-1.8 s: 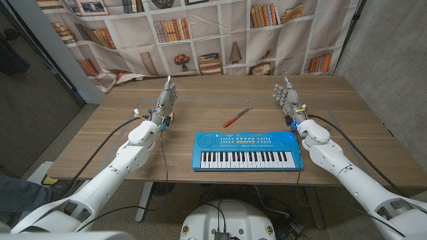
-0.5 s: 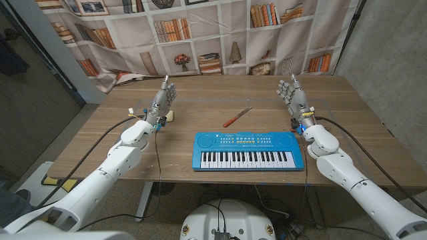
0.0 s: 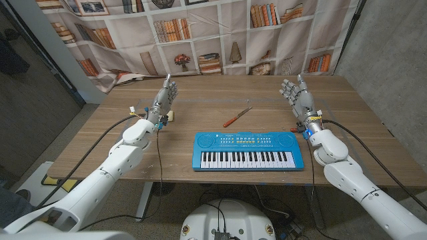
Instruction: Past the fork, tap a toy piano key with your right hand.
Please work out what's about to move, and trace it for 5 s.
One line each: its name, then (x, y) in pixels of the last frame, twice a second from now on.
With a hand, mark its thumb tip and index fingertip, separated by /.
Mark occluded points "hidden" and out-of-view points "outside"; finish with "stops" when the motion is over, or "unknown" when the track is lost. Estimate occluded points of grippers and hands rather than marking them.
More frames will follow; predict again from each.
left robot hand: (169, 74)/(175, 82) (173, 72)/(178, 80) (177, 70)/(182, 78) (179, 71)/(184, 78) (180, 71)/(185, 78) (183, 69)/(186, 78) (186, 69)/(190, 77) (187, 70)/(193, 78) (187, 71)/(195, 79) (188, 72)/(196, 79) (190, 71)/(198, 79)
right robot hand: (299, 75)/(285, 80) (303, 77)/(287, 81) (306, 79)/(288, 82) (306, 83)/(287, 85) (309, 87)/(288, 89) (313, 92)/(290, 93) (314, 99)/(291, 98) (307, 105)/(287, 103) (302, 110)/(283, 107) (305, 115)/(285, 111) (303, 123)/(285, 117)

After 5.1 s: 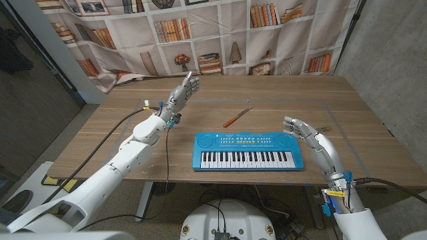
right robot hand: (302, 125)/(285, 118) (303, 127)/(287, 121) (299, 130)/(284, 125) (292, 133)/(282, 127) (286, 137)/(282, 127) (283, 142)/(280, 130) (282, 146)/(279, 133) (281, 150)/(277, 137) (282, 150)/(276, 139) (282, 151)/(275, 142) (282, 155)/(273, 147)

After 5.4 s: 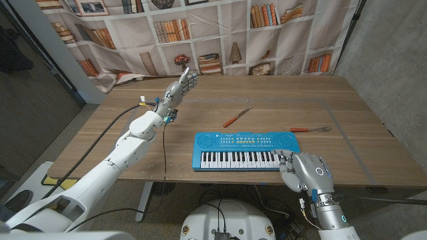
right robot hand: (282, 157)/(272, 152) (282, 162)/(271, 152) (283, 166)/(272, 155) (284, 170)/(274, 158) (286, 172)/(276, 161) (286, 175)/(276, 165) (286, 175)/(274, 165) (286, 174)/(274, 166) (286, 174)/(275, 166) (286, 172)/(275, 163) (285, 170)/(275, 160)

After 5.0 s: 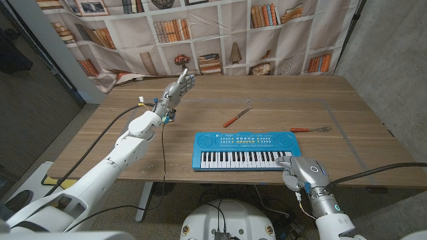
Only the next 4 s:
right robot hand: (285, 170)/(275, 160) (284, 167)/(274, 155) (285, 160)/(275, 148) (287, 152)/(278, 140) (290, 145)/(281, 132) (291, 141)/(283, 128) (290, 138)/(283, 125) (288, 135)/(283, 122) (288, 133)/(284, 120)

